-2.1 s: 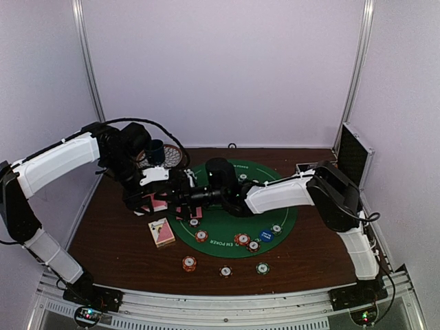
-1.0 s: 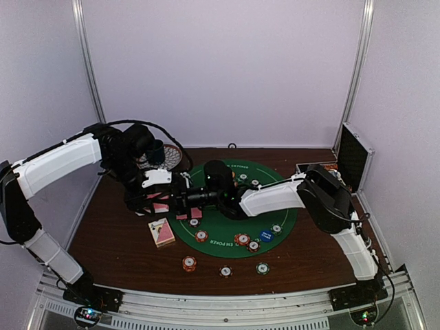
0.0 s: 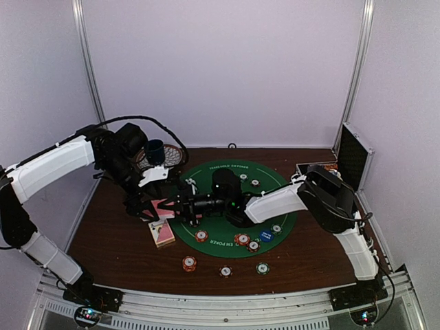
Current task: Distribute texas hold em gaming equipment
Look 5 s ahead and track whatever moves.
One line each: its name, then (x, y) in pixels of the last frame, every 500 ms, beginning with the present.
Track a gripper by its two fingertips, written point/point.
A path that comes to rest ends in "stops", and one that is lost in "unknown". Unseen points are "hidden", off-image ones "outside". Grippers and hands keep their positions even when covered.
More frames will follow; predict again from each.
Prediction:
robot's right gripper: (158, 207)/(159, 211) (157, 201)/(158, 205) (157, 202)/(158, 206) (158, 204)/(159, 208) (158, 205)/(159, 209) (158, 204)/(159, 209) (156, 202)/(160, 211) (159, 204)/(164, 213) (166, 204)/(170, 211) (162, 200)/(167, 208) (162, 206)/(167, 213)

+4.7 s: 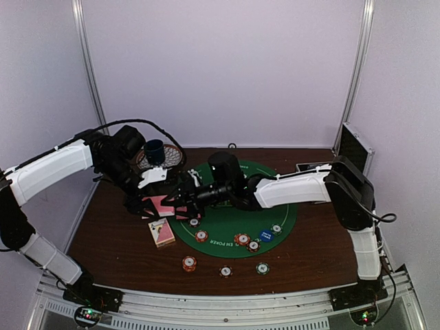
red-backed playing card: (159, 205) (161, 204) (162, 204) (162, 203) (162, 203) (181, 190) (204, 175) (231, 163) (234, 171) (236, 177) (236, 177)
robot's right gripper: (162, 203)/(167, 211) (164, 206)/(170, 213) (169, 205)/(174, 211) (174, 205)/(176, 207) (174, 204)/(174, 204) (183, 200)/(183, 200) (220, 172)/(220, 172) (240, 166)/(240, 166) (243, 168)/(243, 168) (240, 164)/(258, 175) (243, 161)/(263, 173)

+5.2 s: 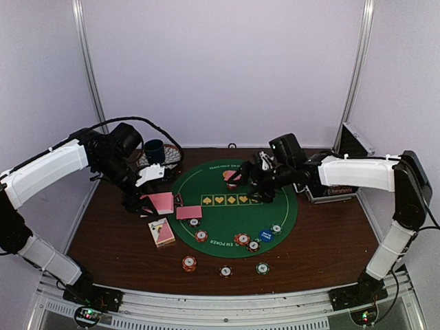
red-backed playing card: (158, 202) (158, 201) (158, 201) (158, 200) (158, 199) (161, 198) (164, 198) (164, 197) (177, 192) (219, 196) (261, 218)
robot's right gripper: (229, 181)/(247, 195) (190, 192)/(205, 207) (170, 190)/(184, 205) (159, 195)/(173, 209) (155, 200)/(167, 212) (164, 198)/(173, 207) (171, 195)/(177, 202) (174, 197)/(177, 201) (180, 198)/(180, 198) (233, 187)/(233, 187) (269, 217)/(270, 217)

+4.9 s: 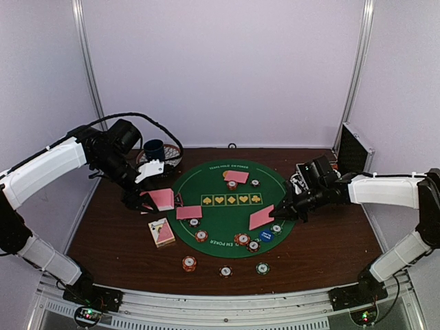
red-backed playing card: (262, 217) (259, 222) stops
red-backed playing card: (158, 198) (157, 199) (157, 199) (157, 199) (157, 199) (157, 199) (157, 199) (160, 199) (164, 199) (166, 199) (170, 196)
robot's right gripper: (269, 216)/(270, 216) (266, 220)/(266, 221) (265, 207)/(277, 213) (228, 190)/(245, 200) (186, 193)/(200, 207) (160, 194)/(173, 208) (149, 196)/(162, 210) (156, 199)/(165, 211) (162, 198)/(170, 209) (166, 195)/(173, 205) (175, 198)/(176, 199)

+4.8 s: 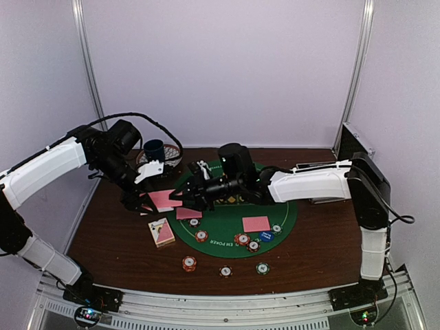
red-backed playing card: (166, 199) (176, 194) (193, 186) (190, 199) (187, 204) (188, 207) stops
robot's right gripper: (170, 197)/(174, 203) (181, 195)/(181, 195) (203, 185)/(203, 185) (195, 199)/(195, 199) (193, 203)/(193, 204) (191, 200)/(202, 207) (192, 181)/(204, 190) (177, 197)/(188, 207) (162, 197)/(174, 208) (157, 201)/(168, 212) (153, 200)/(162, 211)

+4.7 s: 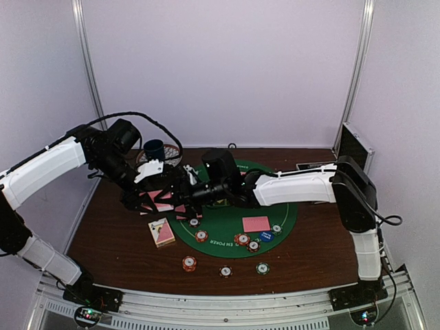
red-backed playing card: (157, 199) (161, 199) (164, 198) (166, 198) (180, 186) (210, 164) (231, 156) (234, 168) (232, 173) (230, 175) hidden
robot's right gripper: (155, 201)/(165, 212) (156, 200)/(164, 209) (166, 198)/(172, 206) (172, 194)/(178, 202) (177, 196)/(177, 196) (225, 157)/(225, 157) (238, 158)/(238, 158) (239, 167)/(239, 168) (238, 165)/(247, 172) (236, 145)/(254, 155) (214, 189)/(237, 197)

